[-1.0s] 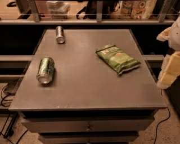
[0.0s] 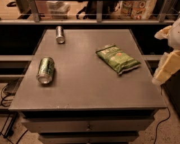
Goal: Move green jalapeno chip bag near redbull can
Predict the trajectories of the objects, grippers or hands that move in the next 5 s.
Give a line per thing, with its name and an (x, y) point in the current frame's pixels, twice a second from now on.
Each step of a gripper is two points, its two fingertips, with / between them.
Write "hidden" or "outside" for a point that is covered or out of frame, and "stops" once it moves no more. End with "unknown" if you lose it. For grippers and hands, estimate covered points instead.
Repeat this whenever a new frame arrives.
green jalapeno chip bag: (118, 59) (118, 59) (118, 59) (118, 59) (118, 59) (117, 58) (116, 58) (116, 51) (115, 45) (110, 40) (104, 35)
robot gripper with yellow fingers: (156, 82)/(155, 36) (141, 76)/(145, 35) (132, 72)/(139, 33) (126, 71)/(137, 38) (120, 71)/(135, 42) (117, 70)/(130, 48) (116, 68)/(125, 54) (117, 58)/(124, 48) (119, 49)/(123, 42) (114, 44)/(118, 37) (109, 39)/(113, 32)

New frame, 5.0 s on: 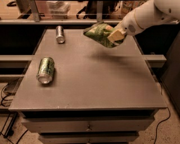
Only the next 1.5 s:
green jalapeno chip bag: (104, 35) (94, 32) (90, 32) (87, 32)
robot gripper with yellow fingers: (109, 39)/(113, 32) (98, 36)/(103, 29) (91, 34)/(95, 28) (87, 34)/(92, 28)

